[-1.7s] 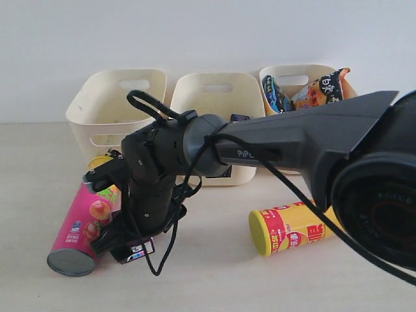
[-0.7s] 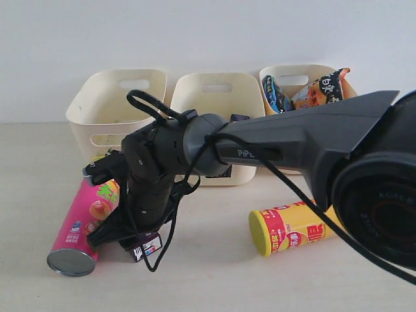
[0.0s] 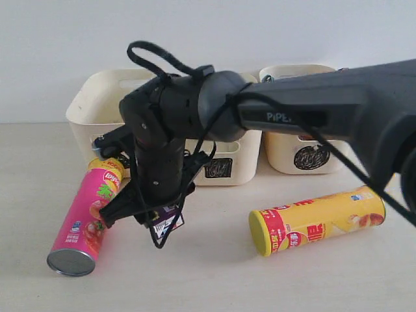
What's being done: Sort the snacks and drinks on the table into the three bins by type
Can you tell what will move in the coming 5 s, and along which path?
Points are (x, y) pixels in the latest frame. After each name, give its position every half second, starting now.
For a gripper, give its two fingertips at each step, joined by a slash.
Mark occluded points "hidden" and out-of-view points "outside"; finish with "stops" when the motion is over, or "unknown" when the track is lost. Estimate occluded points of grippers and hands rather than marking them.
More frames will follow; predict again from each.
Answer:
purple drink carton: (162, 214) (187, 151) (211, 88) (223, 88) (213, 130) (207, 150) stops
robot's right gripper: (146, 224)/(171, 208) (175, 140)/(200, 121) (210, 81)/(232, 67) (222, 100)/(240, 89) (213, 106)/(243, 89) (303, 99)/(303, 99) (384, 98)/(384, 98) outside outside outside outside

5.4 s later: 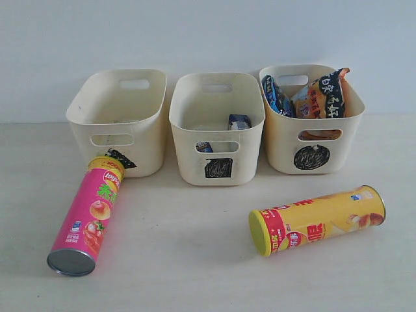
robot's left gripper: outside outside outside outside outside outside outside outside outside (15, 142)/(18, 141) (57, 185)/(102, 184)

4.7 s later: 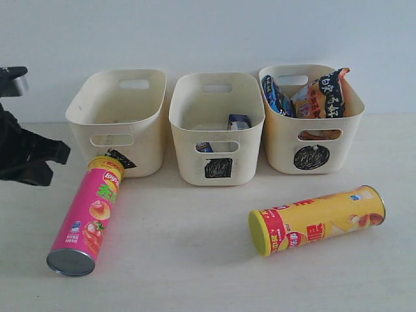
pink chip can: (88, 215) (88, 215) (88, 215) (85, 216) (75, 215) (58, 209) (70, 129) (89, 54) (106, 71) (121, 93) (130, 118)
robot's left gripper: (40, 179)/(48, 179) (69, 178)/(113, 178) (78, 178)/(125, 181) (79, 189)/(125, 193) (85, 204)/(116, 208) (70, 198)/(103, 203) (67, 97)/(103, 101) (96, 26)/(129, 28) (107, 50)/(136, 51) (112, 67)/(140, 69) (108, 69)/(146, 70)

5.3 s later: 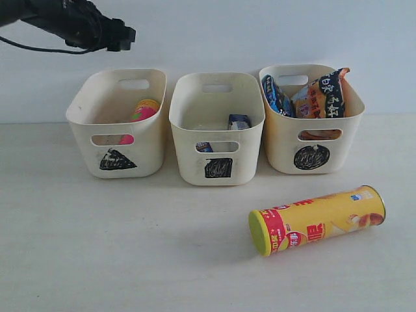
yellow chip can: (317, 220) (317, 220) (317, 220) (317, 220) (317, 220) (317, 220) (317, 220) (317, 220) (318, 221) (327, 203) (305, 169)
robot's left gripper: (103, 44)/(128, 47) (101, 61)/(102, 61) (136, 85)/(138, 86) (212, 106)/(214, 107) (284, 155)/(286, 158) (312, 179)/(331, 212) (323, 192)/(352, 249) (325, 192)/(354, 246) (310, 205)/(336, 252) (316, 206)/(335, 239) (301, 129)/(325, 163)

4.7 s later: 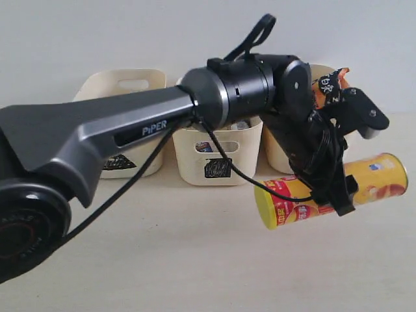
yellow chip can: (331, 190) (287, 155) (193, 90) (116, 45) (112, 47) (107, 72) (109, 84) (113, 109) (115, 119) stops
robot's left gripper: (325, 176)/(346, 210) (284, 130)/(307, 165) (185, 72)/(217, 96) (94, 26)/(132, 34) (96, 47)/(128, 50) (94, 70)/(124, 73) (93, 76)/(127, 78) (91, 73)/(126, 75) (87, 62)/(90, 63) (50, 68)/(53, 68) outside

